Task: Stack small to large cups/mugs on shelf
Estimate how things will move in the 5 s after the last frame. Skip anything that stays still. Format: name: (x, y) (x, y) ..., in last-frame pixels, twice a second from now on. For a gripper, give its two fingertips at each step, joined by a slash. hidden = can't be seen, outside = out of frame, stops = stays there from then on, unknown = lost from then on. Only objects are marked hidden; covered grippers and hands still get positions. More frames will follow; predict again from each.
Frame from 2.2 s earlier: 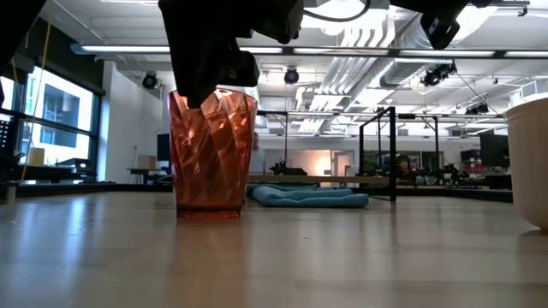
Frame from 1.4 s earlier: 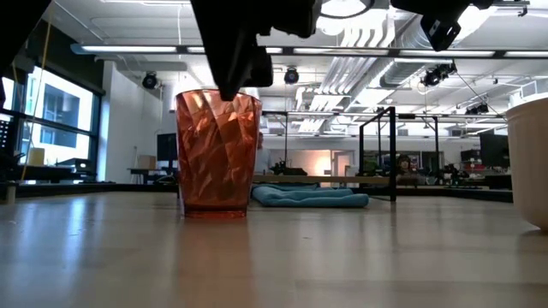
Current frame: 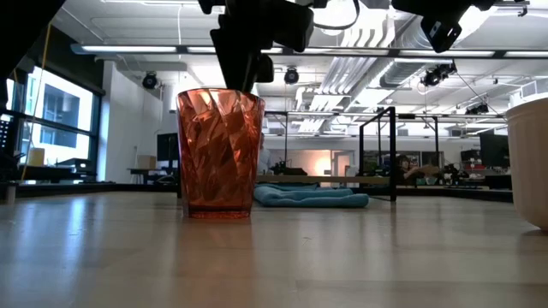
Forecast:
orange translucent textured cup: (220, 151) (220, 151) (220, 151) (220, 151) (224, 140) (229, 127) (249, 110) (278, 101) (285, 108) (293, 110) (288, 123)
robot's left gripper: (238, 113)/(234, 107) (239, 111)/(235, 105) (242, 116)/(238, 111) (245, 125)/(241, 120) (242, 134)/(239, 131) (229, 131)/(229, 131) (266, 88)/(266, 87) (266, 90)/(266, 90) (279, 94)/(279, 94) (277, 97)/(277, 97) (275, 107)/(275, 107)
robot's right gripper: (394, 16)/(391, 23) (394, 16)/(391, 23) (394, 16)/(391, 23) (394, 17)/(391, 24) (395, 18)/(391, 25) (395, 18)/(391, 25) (394, 20)/(391, 27) (387, 26)/(385, 32) (377, 35)/(376, 41) (372, 40)/(371, 45) (367, 45)/(366, 50)

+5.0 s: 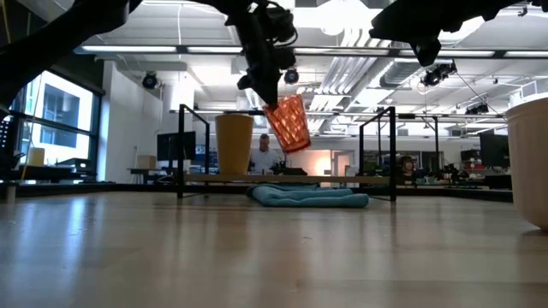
orange translucent textured cup: (288, 123) (283, 127) (282, 126) (281, 124) (277, 127) (283, 122) (281, 103) (279, 81) (270, 102) (256, 142) (259, 152)
robot's left gripper: (275, 107)/(275, 107) (271, 112)/(271, 112) (268, 112)/(268, 112) (272, 110)/(272, 110) (270, 110)/(270, 110) (275, 109)/(275, 109) (265, 93)/(265, 93) (275, 77)/(275, 77) (250, 104)/(250, 104) (255, 125)/(255, 125) (256, 125)/(256, 123)
robot's right gripper: (367, 45)/(366, 50) (367, 45)/(366, 50) (366, 46)/(366, 51) (361, 53)/(361, 57) (359, 55)/(359, 59) (359, 54)/(359, 59) (362, 48)/(361, 54) (370, 40)/(368, 47) (391, 13)/(387, 22) (401, 6)/(397, 15) (401, 6)/(396, 16)

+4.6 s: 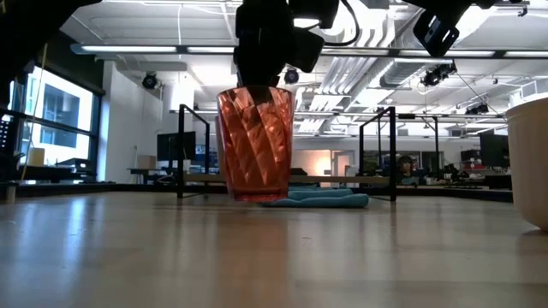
orange translucent textured cup: (256, 142) (259, 155) (262, 155) (259, 156) (259, 156) (258, 154) (255, 152) (265, 130) (286, 105) (294, 111) (291, 122)
robot's left gripper: (255, 125)/(255, 125) (256, 125)/(256, 123) (260, 126)/(260, 124) (247, 127)/(249, 122) (239, 128)/(242, 123) (230, 145)/(234, 141) (240, 133)/(240, 133) (251, 122)/(251, 121) (271, 89)/(271, 89) (277, 97)/(277, 97) (275, 109)/(275, 109)
robot's right gripper: (401, 6)/(396, 16) (401, 6)/(396, 16) (401, 6)/(396, 16) (403, 6)/(398, 15) (403, 6)/(398, 16) (411, 1)/(406, 12) (412, 3)/(406, 13) (407, 5)/(402, 15) (395, 16)/(392, 24) (381, 29)/(378, 36) (372, 39)/(371, 45)

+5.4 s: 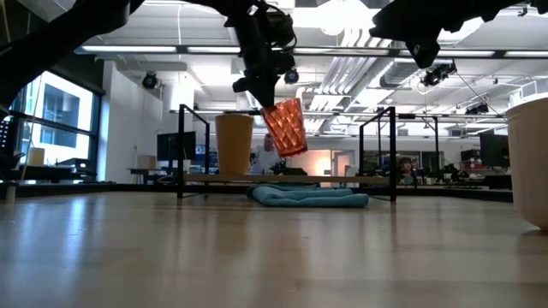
orange translucent textured cup: (285, 127) (287, 126) (284, 138) (281, 143) (279, 144) (278, 145) (280, 145) stops
robot's left gripper: (270, 111)/(270, 111) (273, 110)/(273, 110) (272, 115)/(272, 115) (271, 124)/(271, 124) (269, 125)/(269, 125) (267, 125)/(267, 125) (270, 124)/(271, 124) stops

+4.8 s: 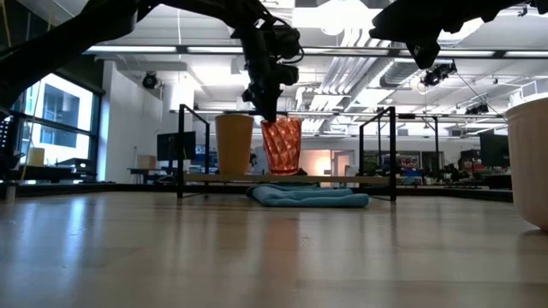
robot's left gripper: (271, 124)/(272, 124) (272, 124)/(273, 124) (272, 124)/(274, 123) (272, 124)/(276, 123) (274, 125)/(278, 124) (273, 130)/(277, 130) (273, 130)/(277, 130) (277, 130)/(281, 129) (292, 97)/(297, 94) (290, 73)/(295, 67) outside
robot's right gripper: (367, 46)/(366, 51) (367, 46)/(366, 51) (368, 47)/(367, 53) (368, 49)/(367, 55) (368, 49)/(367, 55) (369, 50)/(368, 55) (369, 50)/(368, 55) (369, 51)/(368, 57) (369, 50)/(368, 56) (375, 11)/(372, 20) outside

